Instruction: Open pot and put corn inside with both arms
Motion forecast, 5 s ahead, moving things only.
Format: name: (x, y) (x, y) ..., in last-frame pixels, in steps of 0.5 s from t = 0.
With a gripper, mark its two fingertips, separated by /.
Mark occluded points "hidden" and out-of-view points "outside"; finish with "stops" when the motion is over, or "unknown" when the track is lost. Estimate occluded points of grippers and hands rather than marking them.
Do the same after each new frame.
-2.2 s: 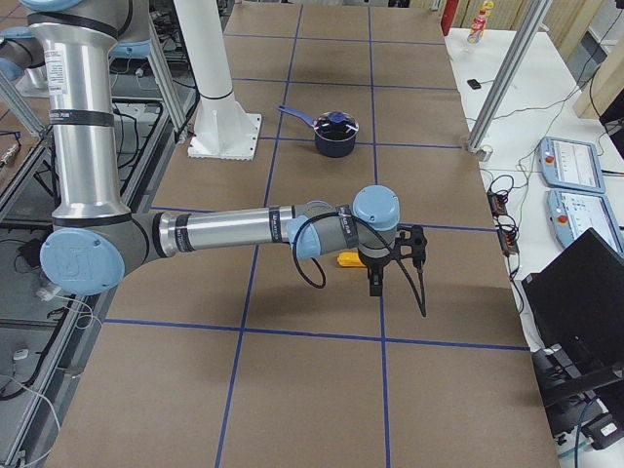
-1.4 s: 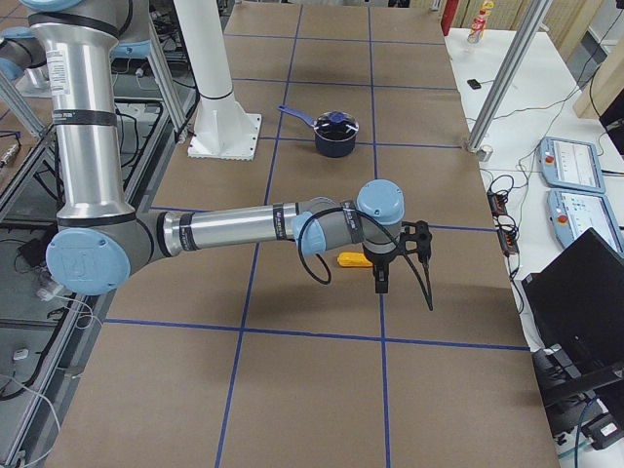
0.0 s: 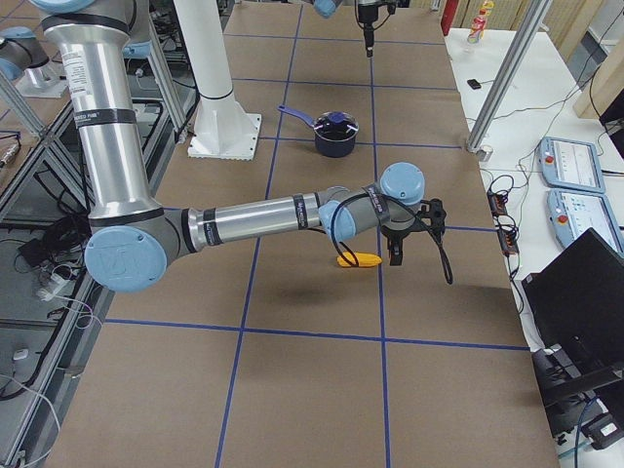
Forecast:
glass pot lid with blue knob: (336, 123) (336, 123) (336, 123) (336, 123) (336, 123) (336, 123) (337, 122) (340, 119) (343, 116) (348, 104) (355, 82)
robot's left gripper: (368, 51)/(369, 57) (359, 67)/(360, 76) (349, 76)/(350, 87) (336, 95)/(335, 108) (334, 106)/(332, 120) (335, 112)/(333, 126) (335, 113)/(333, 127) (336, 116)/(334, 125) (340, 110)/(338, 120) (350, 96)/(349, 104) (360, 68)/(358, 75)
robot's right gripper: (391, 228)/(393, 259) (397, 218)/(398, 247) (390, 216)/(393, 243) (381, 227)/(385, 253) (373, 234)/(377, 260) (372, 235)/(377, 261) (373, 233)/(378, 259) (373, 233)/(377, 258) (373, 233)/(377, 258) (368, 231)/(373, 256) (363, 233)/(368, 257)

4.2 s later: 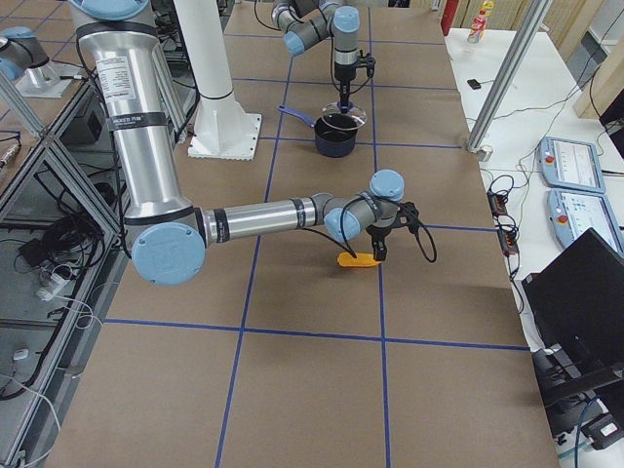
glass pot lid with blue knob: (344, 115) (351, 94) (358, 73) (363, 58) (360, 58) (358, 58) stops
yellow corn cob: (359, 259) (359, 259) (359, 259) (359, 259) (359, 259) (359, 259) (359, 259) (359, 259) (361, 255) (366, 241) (372, 228)
robot's left gripper: (344, 104)/(344, 113) (355, 83)/(353, 91) (364, 58)/(361, 65) (367, 43)/(363, 51) (364, 44)/(359, 50) stops
robot's right gripper: (371, 232)/(376, 258) (366, 231)/(371, 255) (362, 235)/(367, 259) (362, 244)/(367, 268) (360, 248)/(366, 272) (359, 247)/(365, 270) (359, 246)/(364, 268) (359, 250)/(363, 265) (360, 255)/(361, 263) (362, 245)/(364, 254) (372, 226)/(374, 235)

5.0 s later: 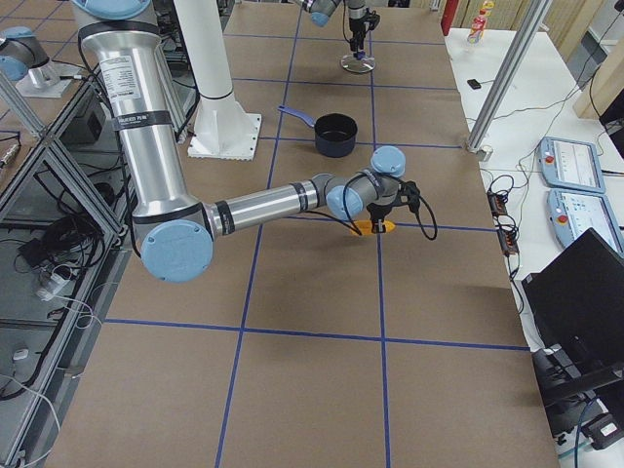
yellow corn cob: (372, 227) (362, 195) (352, 162) (341, 130) (338, 124) (335, 119) (334, 122) (334, 126) (334, 131) stops
robot's left gripper: (362, 47)/(357, 55) (363, 45)/(356, 55) (366, 45)/(359, 55) (371, 32)/(365, 40) (375, 19)/(367, 27) (375, 13)/(368, 21) (374, 11)/(366, 19) (374, 11)/(366, 19) (374, 11)/(366, 19) (375, 7)/(367, 15) outside
robot's right gripper: (373, 223)/(374, 232) (378, 191)/(378, 200) (365, 152)/(364, 160) (346, 127)/(344, 135) (334, 116)/(332, 122) (338, 116)/(336, 122) (340, 121)/(339, 127) (336, 125)/(334, 131) (339, 121)/(336, 132) (366, 118)/(365, 135) (388, 156)/(394, 177)

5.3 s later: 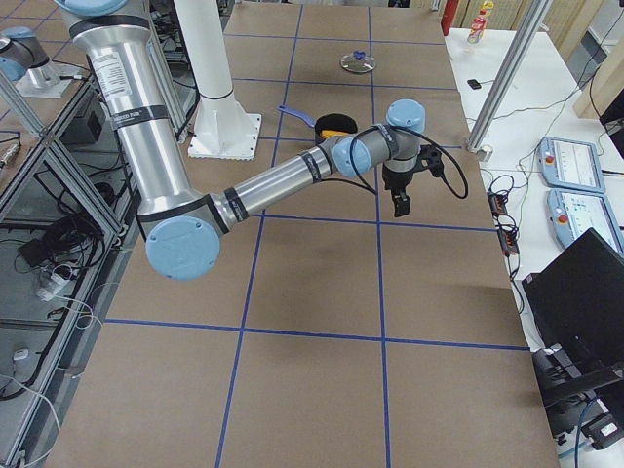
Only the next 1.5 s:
robot's right gripper: (389, 186)/(397, 210) (386, 227)/(397, 255) (379, 249)/(387, 279) (384, 251)/(392, 283)

